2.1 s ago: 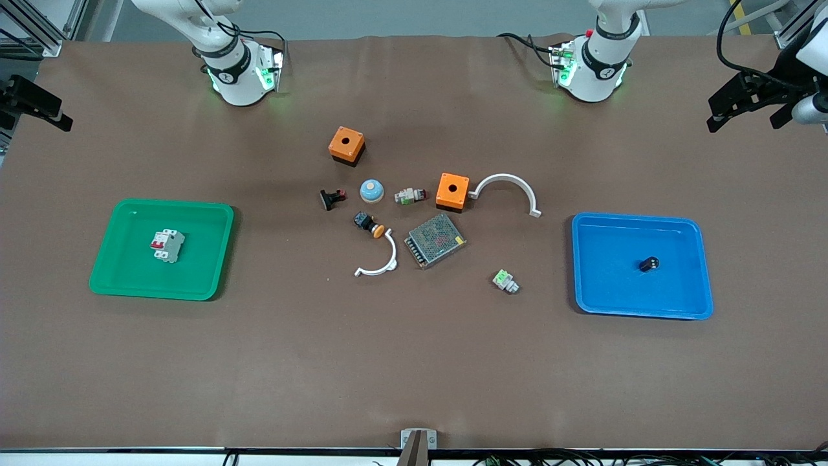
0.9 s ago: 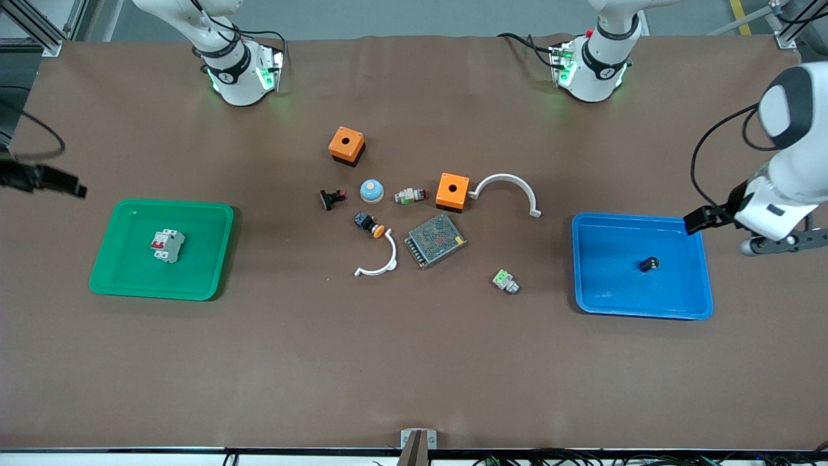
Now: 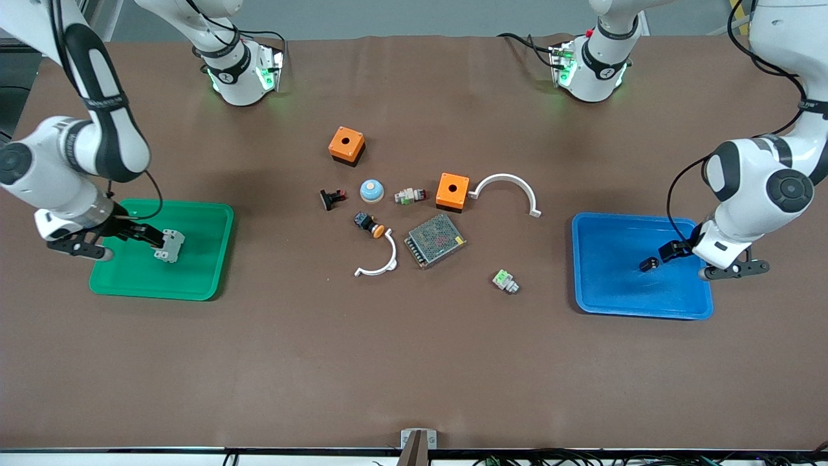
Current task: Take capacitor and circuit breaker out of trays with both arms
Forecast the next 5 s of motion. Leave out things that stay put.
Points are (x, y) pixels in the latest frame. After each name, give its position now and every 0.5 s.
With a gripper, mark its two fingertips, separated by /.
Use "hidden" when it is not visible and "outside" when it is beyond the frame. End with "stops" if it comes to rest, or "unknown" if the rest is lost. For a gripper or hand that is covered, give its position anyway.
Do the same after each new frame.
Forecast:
white and red circuit breaker: (167, 245) (167, 245) (165, 248) (211, 246) (314, 251) (342, 256) stops
robot's left gripper: (664, 260)/(699, 255) (656, 258)/(687, 254) (648, 257)/(676, 254) (646, 258)/(674, 255) (646, 254)/(674, 252) (640, 255)/(667, 252) (640, 255)/(667, 253) (642, 258)/(668, 256) (641, 260)/(667, 258) stops
robot's right gripper: (128, 238)/(161, 245) (152, 241)/(181, 246) (161, 246)/(174, 248) (206, 245)/(221, 246) (313, 247)/(328, 249) (342, 252)/(355, 254) (338, 252)/(352, 254) (330, 251)/(355, 257) (244, 265)/(283, 273) (121, 254)/(165, 260) (66, 243)/(111, 252)

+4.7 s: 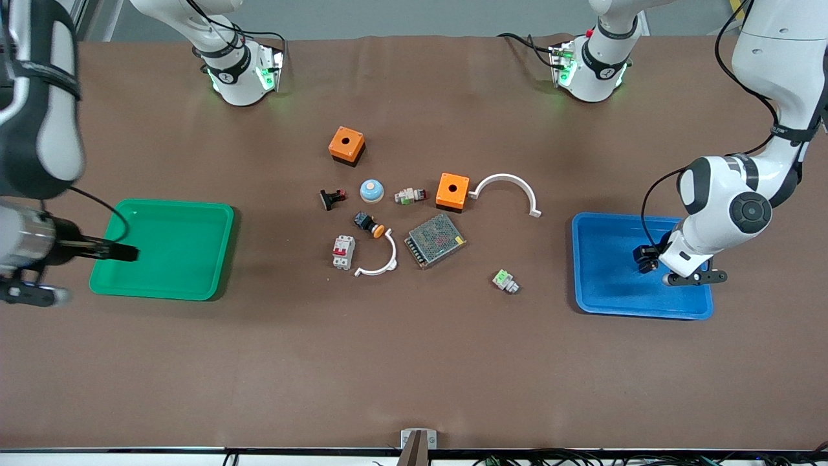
small black capacitor: (648, 264) (648, 264) (647, 264) (587, 247) (528, 230) (500, 228) stops
robot's left gripper: (638, 260)/(663, 259) (640, 265)/(663, 263) (643, 267)/(656, 266) (637, 263)/(650, 262) (535, 231)/(547, 229) (492, 224)/(503, 220) (491, 240)/(513, 232) (541, 262)/(582, 250) (625, 244)/(677, 233) (688, 182)/(744, 175) (721, 142)/(777, 140)
robot's right gripper: (89, 247)/(134, 255) (69, 243)/(114, 250) (66, 229)/(112, 236) (56, 211)/(103, 218) (47, 173)/(95, 180) (36, 147)/(86, 153) (38, 143)/(88, 149) (37, 143)/(88, 146) (34, 143)/(86, 143) stops

